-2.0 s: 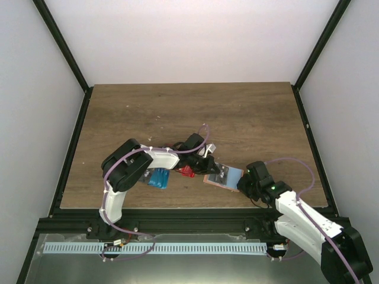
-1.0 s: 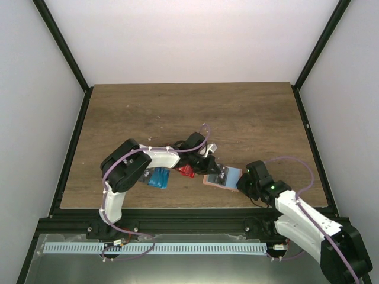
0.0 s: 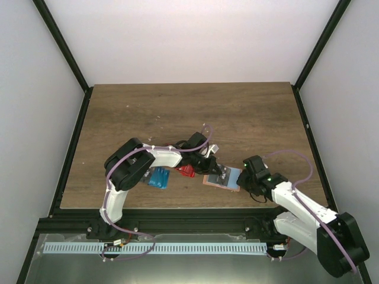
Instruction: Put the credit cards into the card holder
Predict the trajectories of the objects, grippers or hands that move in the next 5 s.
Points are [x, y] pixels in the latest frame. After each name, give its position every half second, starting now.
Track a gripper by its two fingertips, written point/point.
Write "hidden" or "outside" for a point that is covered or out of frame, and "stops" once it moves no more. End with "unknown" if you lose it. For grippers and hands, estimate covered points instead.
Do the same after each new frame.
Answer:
black VIP card: [224, 175] [226, 176] [228, 176] [231, 177] [232, 177] [230, 178] stops
robot's left gripper: [221, 173]/[221, 173] [222, 173]/[222, 173] [224, 174]/[225, 174] [227, 175]/[227, 175] [227, 176]/[229, 176] [223, 176]/[228, 176] [219, 173]/[223, 174] [220, 178]/[222, 178] stops
robot's right gripper: [242, 182]/[243, 182] [240, 183]/[240, 183] [240, 183]/[240, 183] [240, 183]/[240, 183] [239, 181]/[239, 182] [240, 182]/[241, 182] [233, 174]/[237, 177] [229, 175]/[233, 178] [230, 175]/[236, 180] stops

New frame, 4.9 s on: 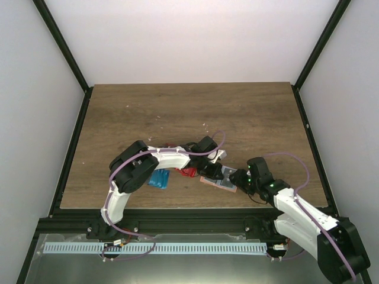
pink card holder with blue sleeves: [220, 178] [220, 178] [223, 180] [225, 181] [227, 181] [227, 181] [224, 180] [220, 179] stops
robot's left gripper: [222, 178]/[222, 178] [222, 178]/[222, 178] [222, 178]/[223, 178] [227, 181]/[227, 181] [230, 182]/[230, 182] [220, 172]/[220, 172] [188, 163]/[191, 164] [168, 158]/[179, 159] [160, 154]/[174, 156] [161, 156]/[174, 158] [168, 156]/[177, 158]
robot's right gripper: [230, 177]/[237, 182] [229, 177]/[235, 181] [229, 177]/[233, 180] [229, 178]/[232, 180] [231, 180]/[235, 182] [226, 177]/[231, 180] [208, 168]/[214, 172] [205, 165]/[213, 170] [205, 166]/[214, 170] [207, 170]/[216, 173] [208, 170]/[216, 173]

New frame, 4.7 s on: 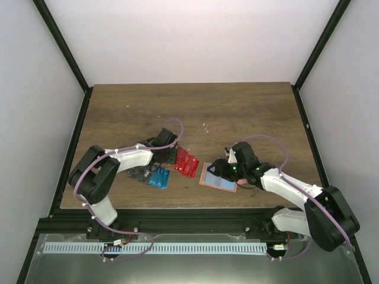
black VIP card: hidden hidden hidden [182, 172] [181, 172] [180, 172] [180, 172] [180, 172] [191, 171] [210, 176] [225, 182]
robot's left gripper: [165, 155]/[176, 157] [171, 158]/[180, 160] [177, 169]/[185, 171] [177, 181]/[185, 185] [171, 165]/[179, 167] [172, 171]/[179, 172] [174, 173]/[179, 174] [174, 172]/[180, 174] [175, 165]/[181, 167] [187, 165]/[193, 167] [198, 167]/[203, 169]
robot's right gripper: [208, 170]/[216, 173] [208, 170]/[216, 173] [209, 171]/[217, 175] [208, 174]/[215, 178] [198, 179]/[204, 182] [186, 179]/[192, 181] [182, 178]/[187, 180] [182, 179]/[182, 179] [188, 176]/[188, 176] [219, 183]/[219, 183] [225, 191]/[225, 191]

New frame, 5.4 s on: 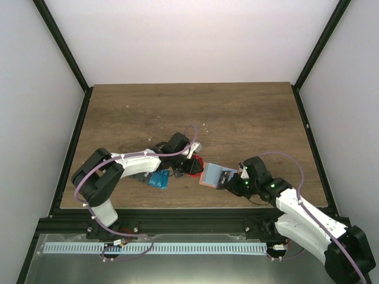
black VIP card: [223, 180] [222, 178] [221, 177] [220, 177] [220, 176] [218, 175] [217, 174] [215, 173] stops
robot's left gripper: [199, 169]/[203, 170] [199, 171]/[203, 173] [200, 172]/[203, 173] [201, 172]/[204, 174] [202, 172]/[205, 174] stops
robot's right gripper: [224, 187]/[224, 187] [223, 184]/[223, 184] [223, 184]/[223, 184] [223, 184]/[223, 184] [223, 183]/[223, 183] [221, 182]/[221, 182] [219, 180]/[219, 180] [218, 180]/[218, 180] [215, 180]/[215, 180] [214, 180]/[214, 181] [214, 176]/[219, 180]

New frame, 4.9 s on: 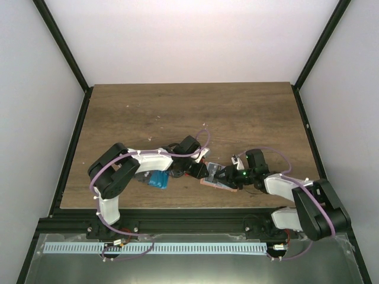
black VIP card: [175, 168] [175, 168] [175, 168] [175, 168] [177, 170] [181, 175] [182, 177] [182, 179] [181, 179] [179, 178] [179, 173]
robot's left gripper: [205, 174]/[208, 176] [202, 174]/[206, 175] [176, 154]/[182, 155] [168, 157]/[176, 158] [169, 163]/[177, 164] [175, 168]/[183, 170] [174, 171]/[182, 173] [175, 170]/[183, 172] [175, 170]/[183, 172] [174, 163]/[183, 165] [163, 160]/[171, 160]
robot's right gripper: [214, 177]/[218, 181] [216, 172]/[223, 178] [200, 173]/[208, 176] [191, 175]/[200, 178] [191, 175]/[201, 178] [190, 176]/[198, 178] [187, 176]/[192, 178] [187, 177]/[193, 178] [188, 180]/[191, 181] [186, 179]/[186, 179] [186, 175]/[186, 175]

